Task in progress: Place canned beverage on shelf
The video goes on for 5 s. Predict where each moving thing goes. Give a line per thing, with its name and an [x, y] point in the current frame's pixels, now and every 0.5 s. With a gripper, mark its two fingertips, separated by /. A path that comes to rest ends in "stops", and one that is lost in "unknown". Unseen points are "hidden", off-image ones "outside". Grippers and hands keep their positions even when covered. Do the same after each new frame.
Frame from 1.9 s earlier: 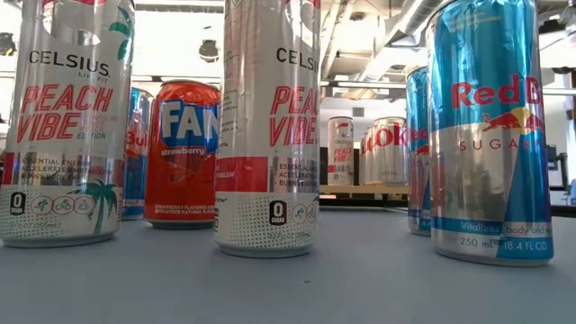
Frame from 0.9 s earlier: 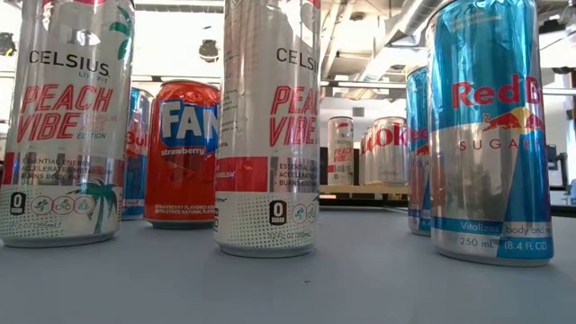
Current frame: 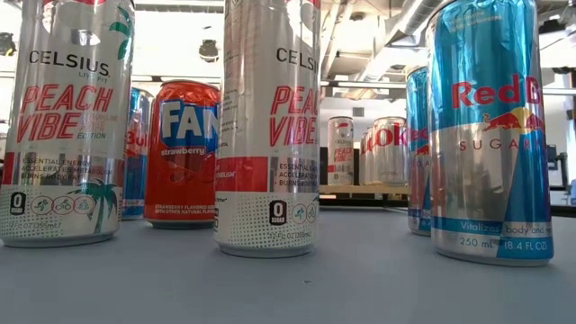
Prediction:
robot's right gripper: outside outside outside outside outside outside outside outside outside/[287, 4] outside outside/[244, 18]

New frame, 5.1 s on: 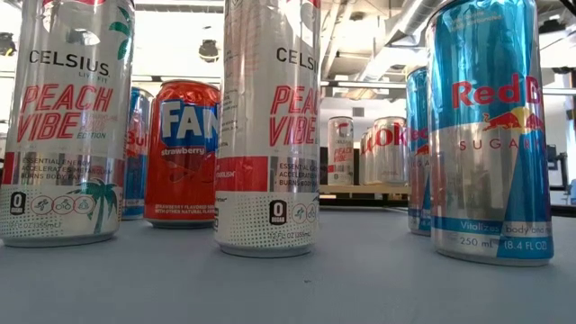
white Celsius Peach Vibe can: [269, 117] [269, 117] [268, 116] [266, 115] [270, 116] [305, 100] [337, 68] [337, 58] [335, 74] [341, 82] [343, 94]
robot's right gripper: outside/[245, 19] [308, 16]/[249, 70] [286, 8]/[239, 51] outside/[237, 44] [288, 8]/[255, 46] [298, 19]/[281, 50] outside/[321, 25] outside/[335, 12] [327, 43]/[330, 52] [343, 46]/[346, 53] [342, 67]/[344, 74]

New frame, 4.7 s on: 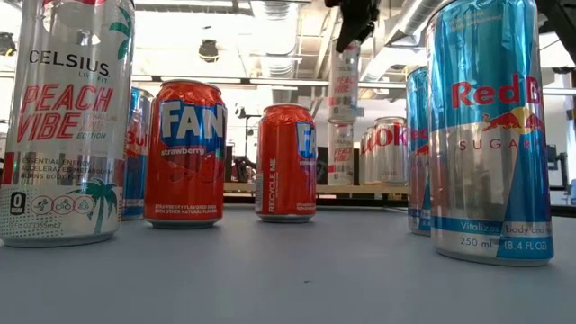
white Celsius Peach Vibe can: [344, 81] [343, 103] [341, 115] [340, 123] [340, 132] [339, 141] [345, 147] stops
robot's right gripper: [340, 49]/[343, 56] [341, 80]/[343, 86] [334, 84]/[337, 89] [333, 84]/[336, 90] [334, 106]/[336, 110] [333, 108]/[335, 113] [339, 117]/[341, 121] [341, 117]/[343, 122] [338, 117]/[341, 122] [348, 118]/[350, 124] [348, 111]/[350, 116]

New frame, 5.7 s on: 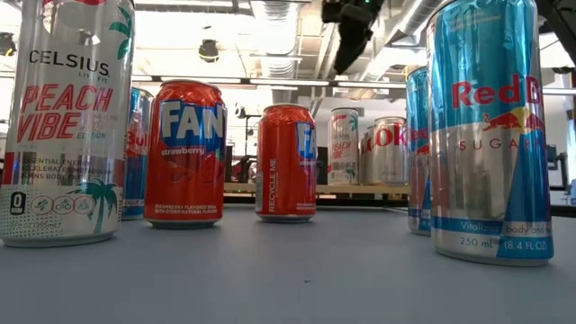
robot's right gripper: [336, 68]/[338, 73] [330, 99]/[330, 99] [336, 107]/[336, 107] [335, 84]/[335, 84] outside outside outside outside outside outside outside

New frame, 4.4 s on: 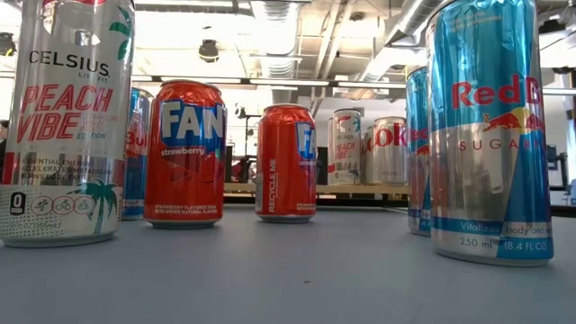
robot's left gripper: outside outside outside outside outside outside outside outside outside [7, 118]/outside [54, 144]/outside

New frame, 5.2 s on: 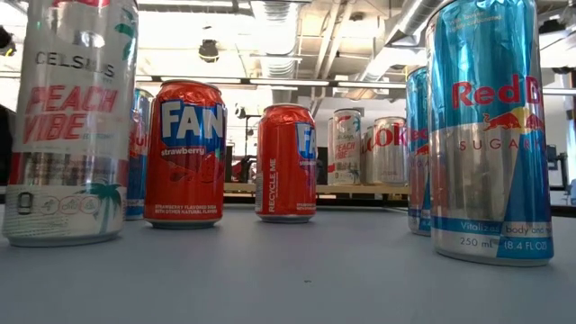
white Celsius Peach Vibe can: [74, 117] [85, 118] [96, 119] [100, 118] [116, 85] [168, 33] [216, 30] [247, 2] [281, 7] [290, 34] [292, 44]
blue and silver Red Bull can: [123, 153] [123, 153] [123, 153] [123, 153] [123, 153] [127, 153] [136, 154] stops
robot's left gripper: [71, 172]/[9, 155] [100, 139]/[58, 108] [126, 124]/[91, 90] [148, 142]/[125, 114] [160, 116]/[142, 84] [207, 43]/outside [244, 56]/[237, 20] outside [293, 11]/outside [299, 51]/[303, 36] [294, 65]/[298, 52]

